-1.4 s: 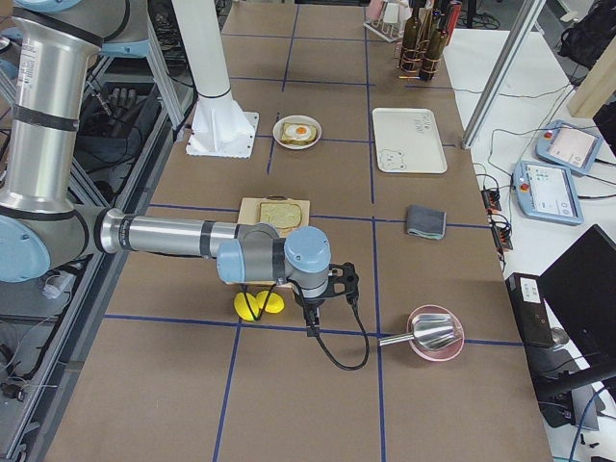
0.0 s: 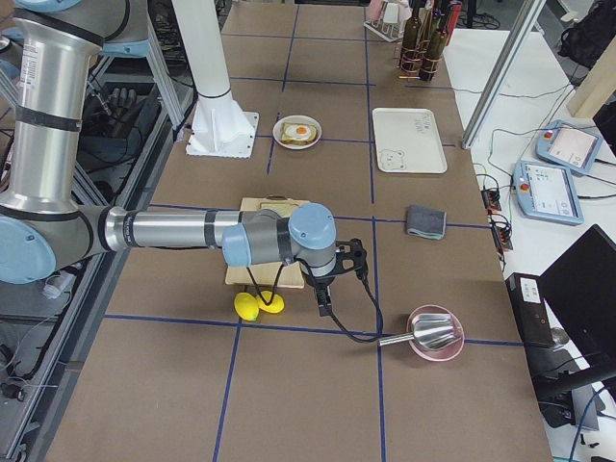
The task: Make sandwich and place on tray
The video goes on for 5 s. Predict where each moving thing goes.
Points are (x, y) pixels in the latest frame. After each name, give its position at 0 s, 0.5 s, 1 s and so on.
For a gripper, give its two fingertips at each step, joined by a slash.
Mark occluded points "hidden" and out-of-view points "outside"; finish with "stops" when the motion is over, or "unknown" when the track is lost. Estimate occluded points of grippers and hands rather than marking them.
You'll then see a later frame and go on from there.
robot's right gripper: (319, 277)/(325, 310) (324, 249)/(333, 279) (318, 219)/(323, 247) (301, 214)/(303, 238) (291, 217)/(293, 234) (286, 219)/(287, 234) (284, 220)/(286, 234) (283, 221)/(284, 232) (282, 222)/(283, 232) (283, 226)/(283, 228) (283, 224)/(283, 225)

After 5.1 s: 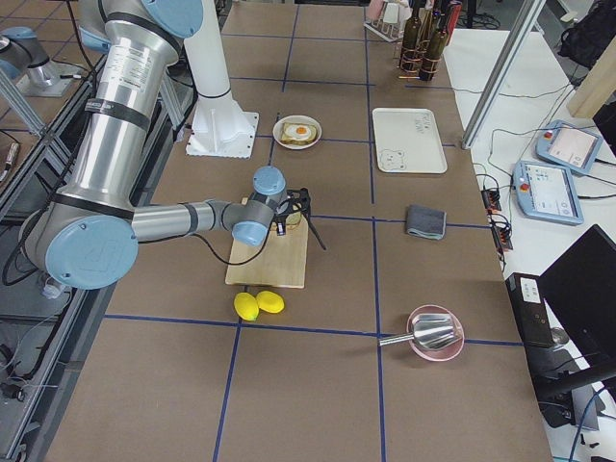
plain bread slice: (281, 215) (290, 189) (299, 163) (304, 141) (299, 130) (296, 123) (297, 124) hidden hidden hidden hidden
robot's right gripper: (283, 222)/(283, 223) (284, 199)/(284, 200) (300, 165)/(300, 166) (304, 133)/(304, 134) (297, 126)/(297, 127) (297, 127)/(297, 127) (298, 129)/(298, 130) (300, 129)/(300, 133) (309, 127)/(309, 146) (331, 151)/(336, 170) (345, 199)/(357, 220)

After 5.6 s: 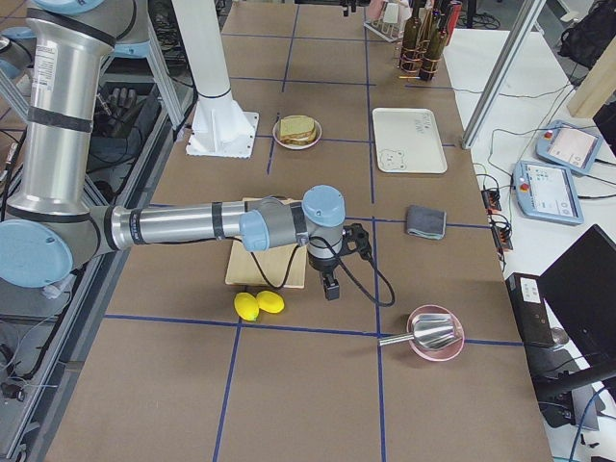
plain bread slice: (297, 126) (297, 126) (297, 126) (297, 126) (297, 126) (297, 127) (297, 127) (305, 123) (315, 116) (326, 109) (356, 111)
white round plate: (297, 132) (297, 132) (297, 132) (297, 132) (297, 132) (297, 133) (297, 134) (304, 129) (314, 123) (324, 116) (354, 117)
bread slice with fried egg: (298, 133) (298, 133) (298, 133) (298, 133) (298, 133) (298, 134) (298, 135) (305, 130) (316, 124) (326, 117) (356, 119)
robot's left gripper: (353, 14)/(346, 18) (340, 43)/(336, 47) (319, 82)/(318, 86) (305, 109)/(306, 114) (301, 119)/(301, 123) (300, 121)/(300, 122) (300, 121)/(300, 122) (300, 121)/(300, 121) (303, 115)/(303, 115) (325, 105)/(325, 105) (357, 101)/(357, 101)
robot's right gripper: (320, 266)/(330, 295) (312, 277)/(320, 308) stops

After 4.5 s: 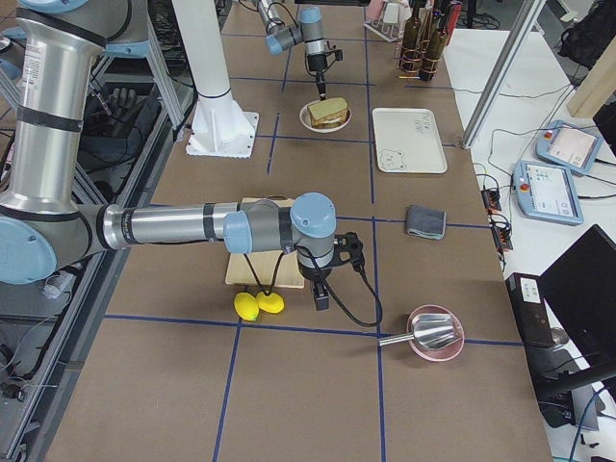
plain bread slice: (327, 109) (359, 112) (382, 115) (391, 120) (400, 125) (406, 128) stops
white round plate: (325, 115) (357, 117) (381, 120) (390, 125) (399, 130) (405, 134) stops
bread slice with fried egg: (327, 116) (359, 119) (382, 122) (391, 127) (400, 132) (406, 135) stops
robot's left gripper: (327, 103)/(327, 104) (360, 101)/(360, 101) (386, 108)/(386, 108) (399, 115)/(399, 116) (401, 117)/(401, 118) (402, 116)/(404, 119) (405, 108)/(408, 115) (397, 92)/(397, 99) (377, 65)/(372, 71) (370, 24)/(362, 33) outside/(350, 4)

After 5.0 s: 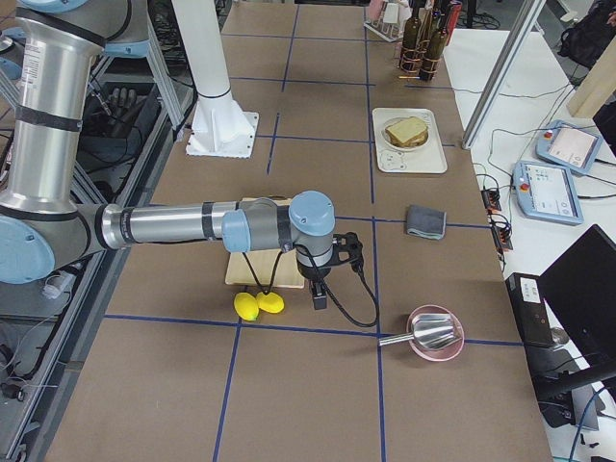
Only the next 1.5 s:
robot's left gripper: outside/(352, 5) outside outside outside
robot's right gripper: (313, 272)/(319, 304) (305, 281)/(309, 314) (302, 285)/(305, 318) (304, 286)/(307, 320)

